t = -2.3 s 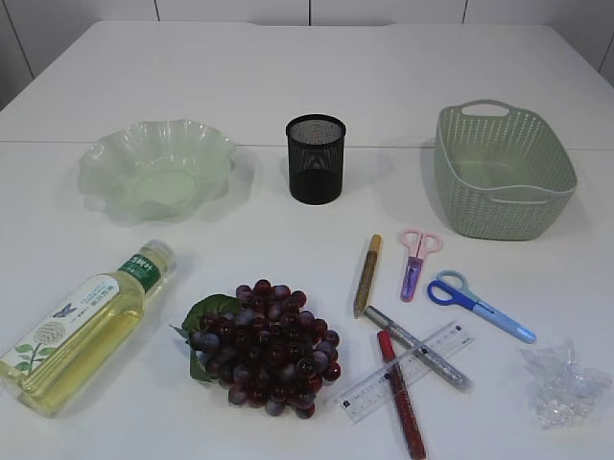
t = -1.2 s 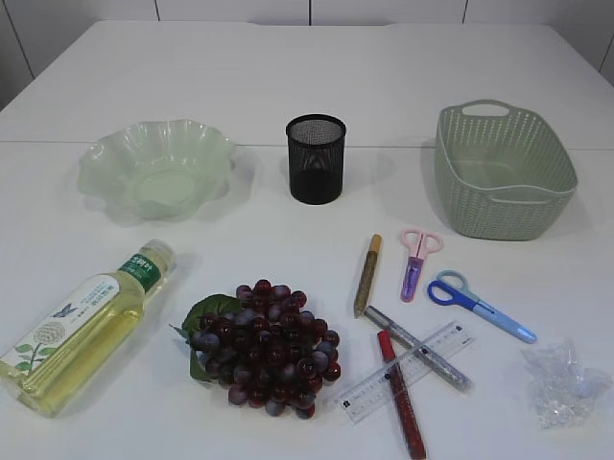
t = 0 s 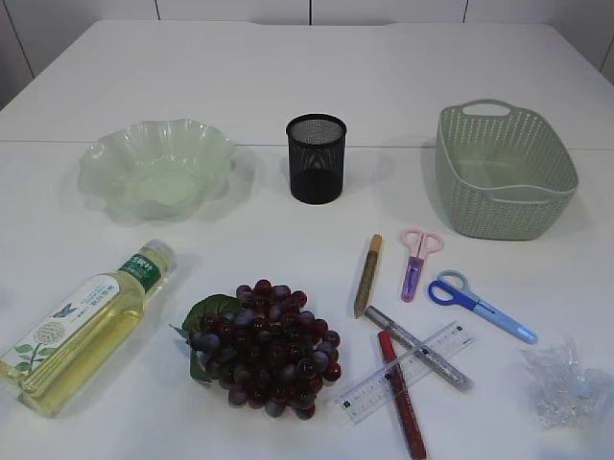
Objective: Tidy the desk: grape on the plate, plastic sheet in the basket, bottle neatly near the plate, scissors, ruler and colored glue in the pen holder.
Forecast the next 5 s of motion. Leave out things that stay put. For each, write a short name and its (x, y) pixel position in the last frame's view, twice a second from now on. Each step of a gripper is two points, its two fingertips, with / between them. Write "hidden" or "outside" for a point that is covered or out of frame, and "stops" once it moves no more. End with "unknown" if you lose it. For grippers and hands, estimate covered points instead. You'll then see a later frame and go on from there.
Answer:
bunch of dark red grapes: (263, 347) (263, 347) (263, 347) (263, 347) (263, 347) (262, 351) (257, 353) (256, 323) (246, 279) (243, 235) (230, 153)
robot's left gripper: outside (88, 263)/(134, 285) (188, 284)/(225, 315) (205, 306)/(240, 336) (200, 328)/(232, 359) (210, 337)/(241, 367) (216, 351)/(226, 360) (218, 324)/(227, 331) (219, 265)/(229, 271) (205, 216)/(216, 222) (188, 120)/(200, 126)

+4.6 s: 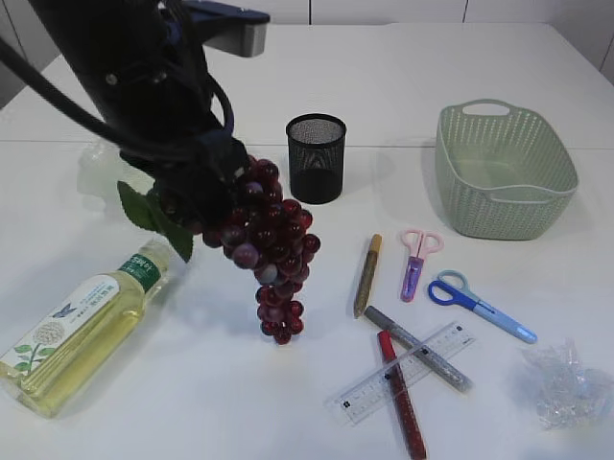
bunch of dark red grapes: (243, 230) (226, 144) (171, 93) (135, 65) (122, 65) (134, 93) (151, 131) (155, 146) (154, 149) (154, 147) (163, 170)
robot's left gripper: (205, 205)/(216, 211) (181, 114)/(194, 120) (109, 85)/(123, 88) (55, 9)/(69, 10) (55, 13)/(68, 14) (92, 67)/(104, 68) (122, 117)/(132, 118) (129, 123)/(139, 124) (127, 132)/(137, 133) (123, 135)/(146, 134) (132, 150)/(165, 145)

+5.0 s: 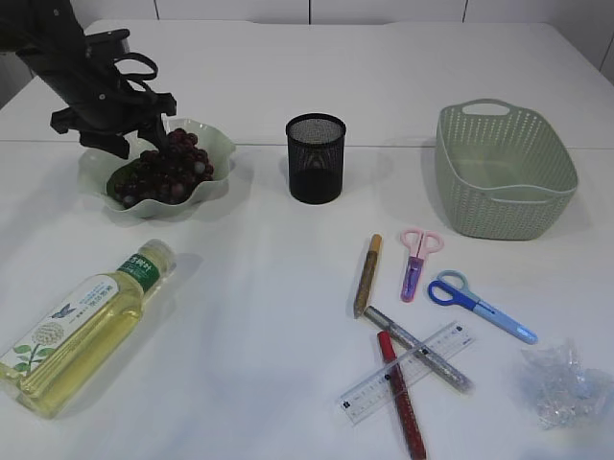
robot's left gripper: (132, 150)/(165, 145) (124, 145)/(159, 141) (109, 123)/(146, 120) (94, 77)/(135, 73) (60, 34)/(108, 31) outside/(47, 14) outside/(44, 9) stops
robot's right gripper: outside outside outside outside outside (606, 379)/outside (594, 377)/outside (612, 355)/outside (573, 386)/(604, 380) (601, 374)/outside (594, 365)/outside

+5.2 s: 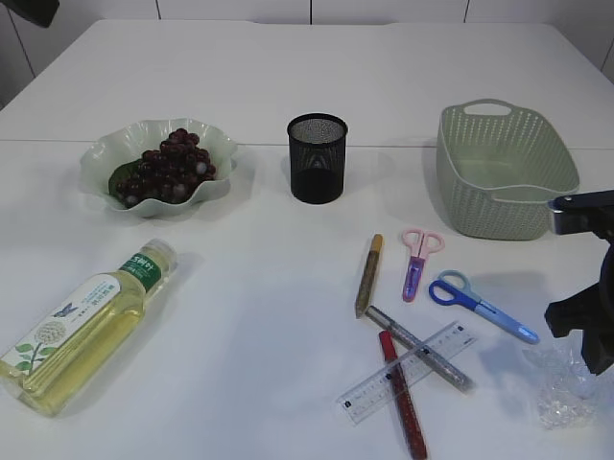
crumpled clear plastic sheet: (566, 384) (566, 384) (569, 386) (571, 387) (570, 388) (577, 393) (586, 400) (581, 357) (575, 304) (566, 249) (533, 147)
robot's left gripper: outside/(43, 11) outside/(43, 11) outside/(44, 10) outside/(48, 9) (1, 15)/(50, 9) (11, 15)/(59, 7) stops
robot's right gripper: (594, 365)/outside (576, 365)/outside (556, 385)/outside (550, 385)/(601, 376) (558, 385)/(592, 379) (574, 381)/(575, 380) (596, 380)/(597, 380) (593, 365)/(594, 365) (593, 329)/(594, 329) (570, 230)/(571, 230) (529, 106)/(530, 106)

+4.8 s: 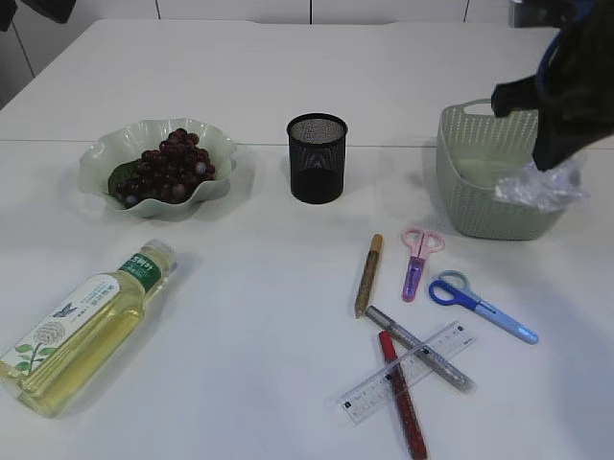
crumpled clear plastic sheet: (541, 186) (524, 104) (513, 125) (502, 147) (492, 169) (487, 178) stops
robot's left gripper: (13, 15)/(61, 6) (13, 15)/(61, 7) (12, 15)/(60, 7) (12, 15)/(60, 7) (11, 15)/(59, 7) (8, 15)/(56, 8) (3, 153)/(61, 157) (16, 207)/(71, 220) (49, 240)/(108, 262) (76, 280)/(126, 303) (85, 301)/(128, 322)
robot's right gripper: (547, 167)/(549, 167) (529, 80)/(531, 80) (518, 108)/(519, 108) (505, 108)/(535, 108) (500, 101)/(533, 103) (508, 40)/(543, 49) (545, 68)/(595, 83) (588, 133)/outside (593, 128)/outside stops

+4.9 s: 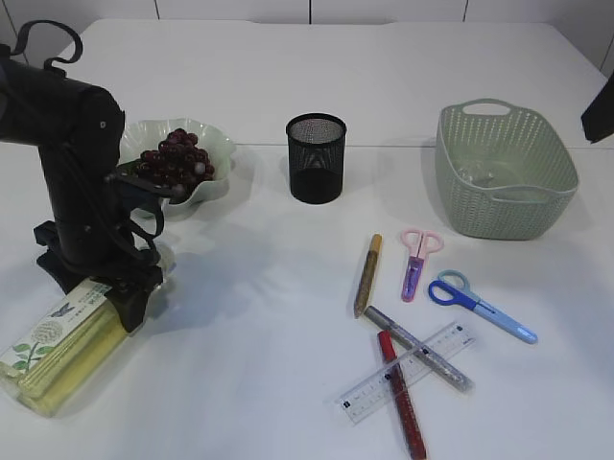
bottle of yellow tea: (84, 331) (84, 332) (82, 337) (41, 280) (6, 234) (4, 202) (34, 180) (73, 202) (94, 211) (106, 209) (117, 211)
robot's left gripper: (84, 300)/(129, 323) (90, 303)/(123, 319) (96, 312)/(130, 323) (8, 252)/(50, 255) outside/(28, 220) outside (2, 128)/(43, 130) (58, 187)/(95, 190) (93, 194)/(127, 198) (100, 194)/(133, 199) (105, 194)/(149, 204)
robot's right gripper: (593, 129)/outside (593, 129)/outside (593, 129)/outside (598, 130)/outside (598, 131)/outside (599, 131)/outside (605, 133)/outside (609, 134)/outside outside stops

